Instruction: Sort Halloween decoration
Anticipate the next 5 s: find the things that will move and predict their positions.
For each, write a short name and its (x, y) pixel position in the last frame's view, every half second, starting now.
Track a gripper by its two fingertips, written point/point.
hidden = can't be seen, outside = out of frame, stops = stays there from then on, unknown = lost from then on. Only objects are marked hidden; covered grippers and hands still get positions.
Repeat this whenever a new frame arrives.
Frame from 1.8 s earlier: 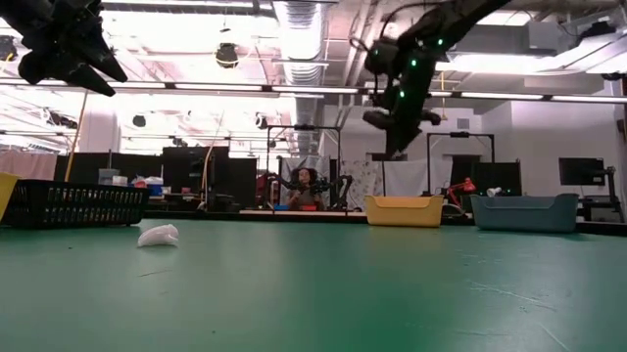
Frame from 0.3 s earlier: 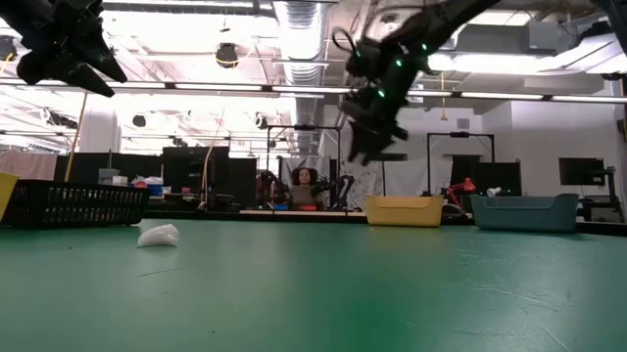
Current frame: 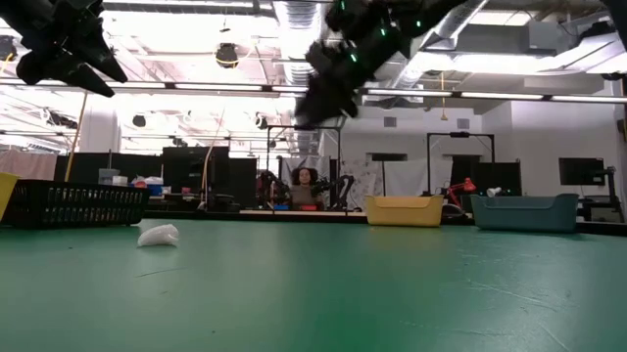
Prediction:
small white ghost decoration: (159, 236) (159, 236) (159, 236) (159, 236) (159, 236) (157, 236) (158, 224) (159, 209) (182, 188) (223, 170) (281, 172)
robot's right gripper: (290, 123)/(298, 131) (228, 30)/(233, 49) (164, 88)/(173, 106) (152, 181)/(161, 190) (199, 245)/(204, 244) (199, 246)/(201, 244) (201, 246)/(202, 246) (185, 220)/(186, 221) (198, 175)/(199, 176) (228, 173)/(229, 174) (283, 174)/(284, 174)

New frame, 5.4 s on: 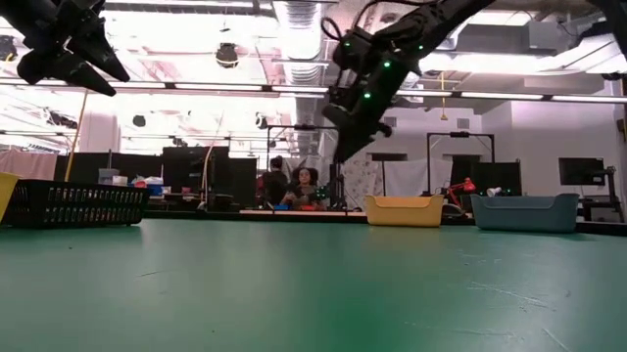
robot's left gripper: (117, 93)/(129, 81) (117, 93)/(129, 81) (117, 93)/(129, 81) (117, 93)/(129, 81) (93, 106)/(104, 90) (88, 105)/(102, 86) outside outside outside (133, 4)/outside (138, 7)/outside
robot's right gripper: (328, 163)/(329, 163) (383, 175)/(384, 175) (396, 189)/(399, 188) (396, 190)/(401, 189) (370, 131)/(374, 134) outside/(405, 2) outside outside outside outside outside

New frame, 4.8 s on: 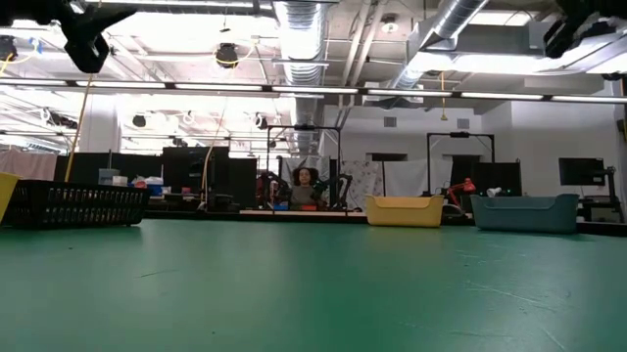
robot's left gripper: (138, 9)/outside outside (141, 6)/outside (149, 75)/(137, 47) (128, 76)/(105, 39) (100, 28)/outside (104, 28)/outside (157, 82)/(139, 60) (156, 81)/(136, 60) (154, 97)/(135, 75) (154, 97)/(135, 75)
robot's right gripper: outside outside/(492, 9) (479, 29)/(474, 40) (471, 82)/(466, 93) (469, 100)/(465, 108) (464, 130)/(461, 135) (462, 117)/(458, 123) (463, 124)/(460, 128) (460, 124)/(457, 128) (465, 91)/(459, 99) (473, 128)/(467, 136)

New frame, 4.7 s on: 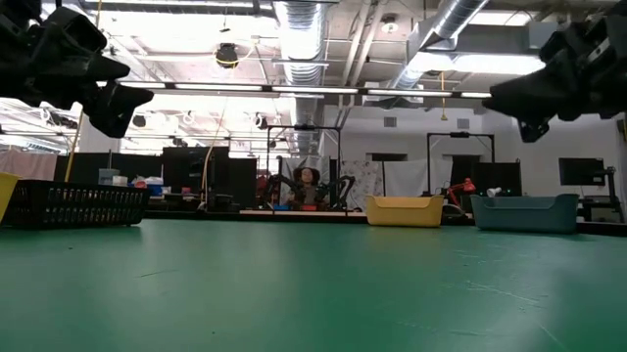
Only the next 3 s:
robot's right gripper: (467, 107)/(462, 116) (473, 129)/(467, 137) stops

